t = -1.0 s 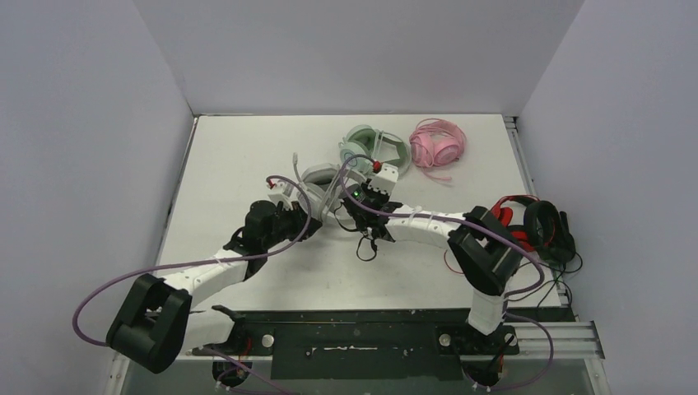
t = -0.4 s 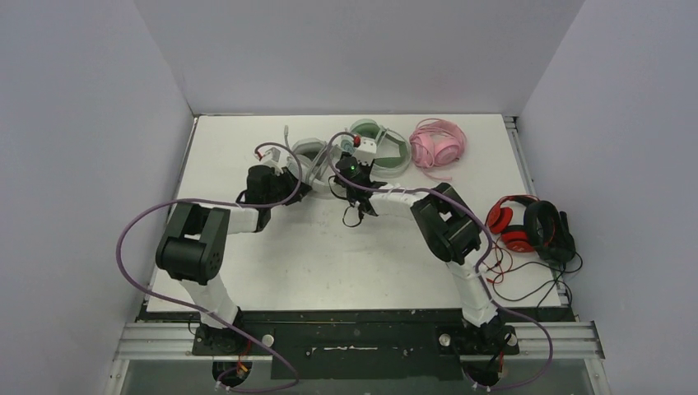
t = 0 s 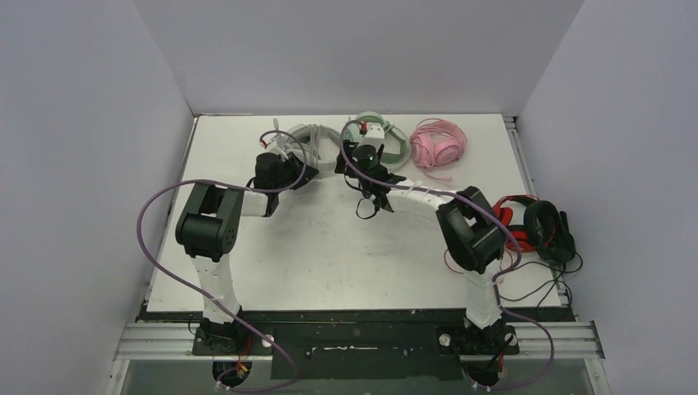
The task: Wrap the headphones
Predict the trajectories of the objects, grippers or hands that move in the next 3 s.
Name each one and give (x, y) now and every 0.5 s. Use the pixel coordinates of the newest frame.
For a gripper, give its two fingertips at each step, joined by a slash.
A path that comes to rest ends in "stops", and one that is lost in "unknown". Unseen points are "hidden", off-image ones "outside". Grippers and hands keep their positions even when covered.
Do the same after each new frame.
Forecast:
robot's left gripper: (314, 173)/(317, 171) (296, 175)/(315, 170) (267, 204)/(297, 204) (231, 202)/(263, 196) (227, 200)/(259, 195) (228, 213)/(259, 209) (231, 205)/(263, 203)
robot's right gripper: (339, 159)/(360, 161) (365, 159)/(397, 156) (421, 190)/(457, 190) (456, 194)/(490, 202) (459, 203)/(492, 210) stops

